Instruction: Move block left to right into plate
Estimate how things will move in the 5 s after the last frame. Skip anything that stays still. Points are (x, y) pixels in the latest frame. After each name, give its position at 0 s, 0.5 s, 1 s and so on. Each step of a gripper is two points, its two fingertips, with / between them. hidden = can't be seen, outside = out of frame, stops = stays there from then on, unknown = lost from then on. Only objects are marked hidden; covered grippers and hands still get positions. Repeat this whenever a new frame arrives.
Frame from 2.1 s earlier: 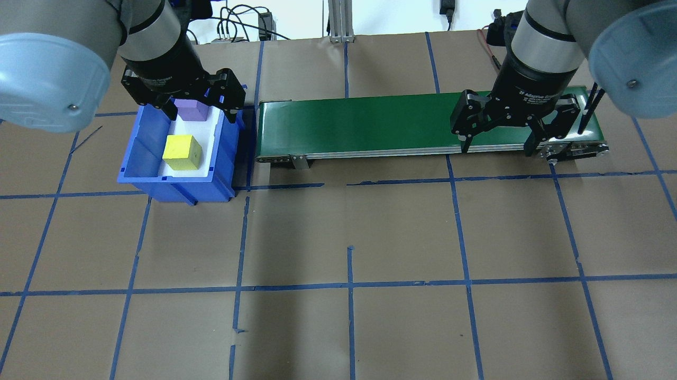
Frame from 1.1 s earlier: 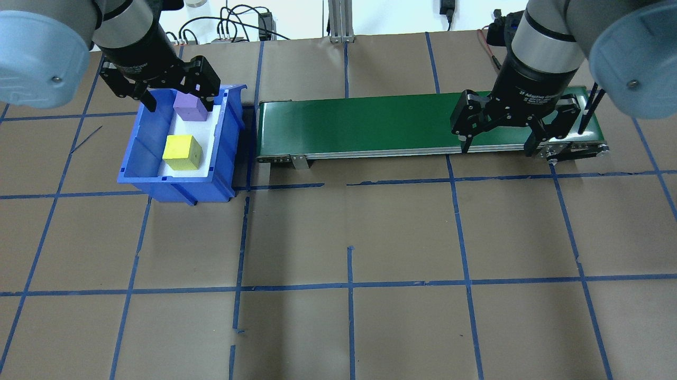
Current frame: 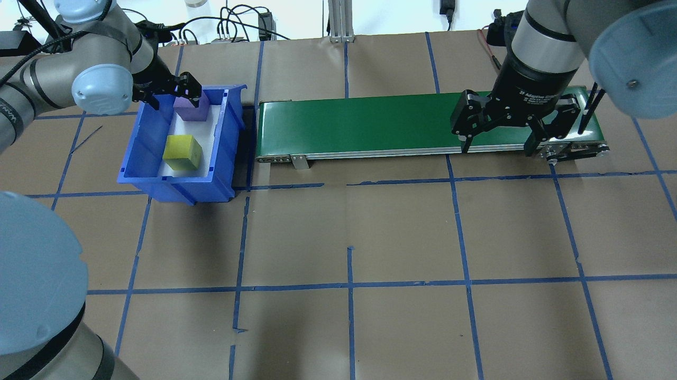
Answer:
purple block: (191, 106) (191, 106) (189, 108) (189, 110) (192, 111) (193, 112) (192, 111) (182, 100) (190, 85) (261, 93) (285, 112)
robot's left gripper: (160, 106)/(197, 104) (168, 96)/(203, 96) (177, 98)/(205, 99) (182, 101)/(207, 102) (183, 102)/(207, 102) (181, 102)/(203, 102) (181, 101)/(203, 101) (170, 91)/(193, 91) (171, 71)/(198, 71) (246, 80)/(272, 80) (267, 101)/(303, 101)

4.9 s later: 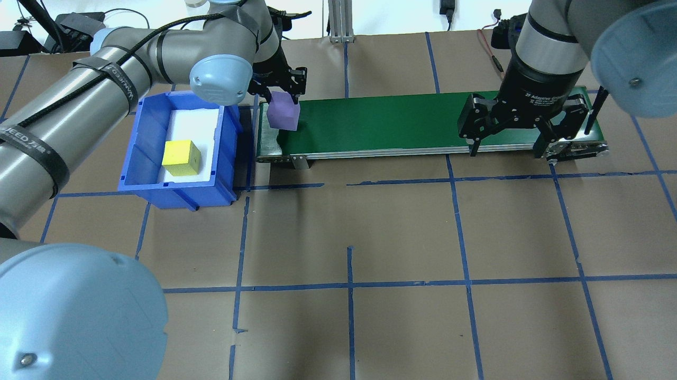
purple block: (284, 111) (291, 115) (304, 115) (317, 114) (332, 113) (344, 113) (357, 112) (371, 112) (385, 111) (399, 110) (412, 109)
yellow block: (181, 157) (181, 157) (181, 157) (181, 157) (181, 157) (181, 157) (182, 157) (178, 144) (185, 111) (244, 105) (275, 118)
robot's left gripper: (270, 100)/(299, 100) (265, 100)/(304, 99) (220, 80)/(263, 78) (162, 99)/(203, 96) (159, 133)/(197, 132) (163, 146)/(198, 146) (174, 153)/(196, 154) (172, 150)/(195, 150) (171, 109)/(197, 110) (232, 93)/(259, 96) (268, 117)/(293, 121)
robot's right gripper: (473, 152)/(533, 154) (474, 156)/(534, 157) (474, 155)/(534, 156) (466, 147)/(525, 148) (440, 120)/(490, 124) (417, 101)/(461, 106) (403, 101)/(442, 109) (396, 92)/(434, 103) (396, 92)/(433, 104) (395, 94)/(432, 106) (395, 102)/(431, 113)

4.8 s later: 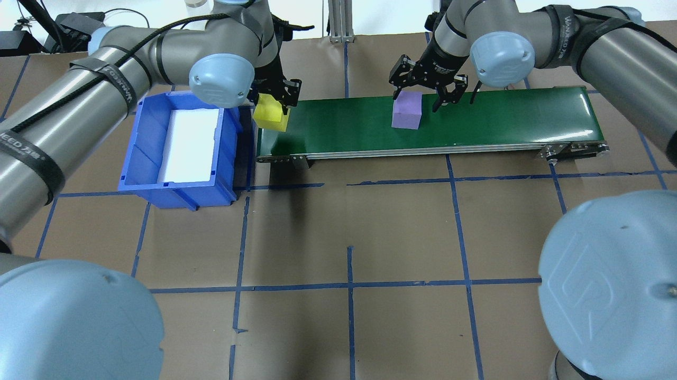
purple block: (407, 110) (419, 109) (444, 103) (512, 85) (620, 90) hidden hidden hidden hidden hidden hidden
yellow block: (272, 113) (278, 123) (283, 126) (295, 124) (308, 123) (322, 122) (336, 121) (350, 120) (364, 120) (378, 119) (392, 119)
robot's left gripper: (261, 108)/(286, 111) (270, 123)/(296, 127) (267, 119)/(301, 125) (264, 99)/(303, 104) (244, 81)/(292, 85) (202, 94)/(256, 98) (173, 126)/(229, 132) (164, 125)/(220, 128) (160, 126)/(216, 128) stops
robot's right gripper: (395, 97)/(431, 109) (404, 110)/(422, 115) (434, 105)/(447, 107) (495, 83)/(510, 82) (616, 90)/(632, 85) outside outside outside outside outside (550, 109)/(595, 109)

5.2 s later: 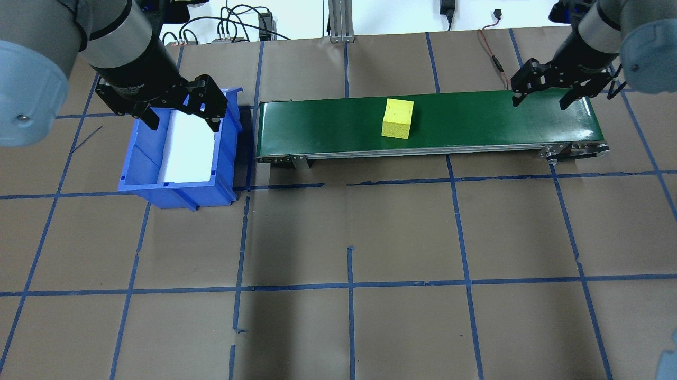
yellow block: (398, 118) (412, 118) (428, 117) (442, 116) (458, 116) (473, 116) (540, 103) (653, 120) hidden hidden hidden
robot's right gripper: (516, 103)/(560, 107) (471, 92)/(512, 104) (452, 97)/(489, 111) (444, 105)/(481, 119) (442, 110)/(475, 123) (458, 117)/(477, 120) (522, 104)/(544, 98) outside outside outside outside

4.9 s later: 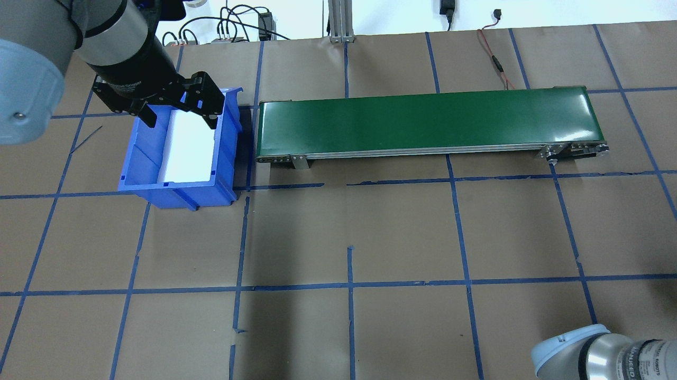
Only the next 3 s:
robot's right gripper: outside outside outside outside (586, 112)/(647, 108) (496, 110)/(558, 108) (489, 114)/(550, 112)

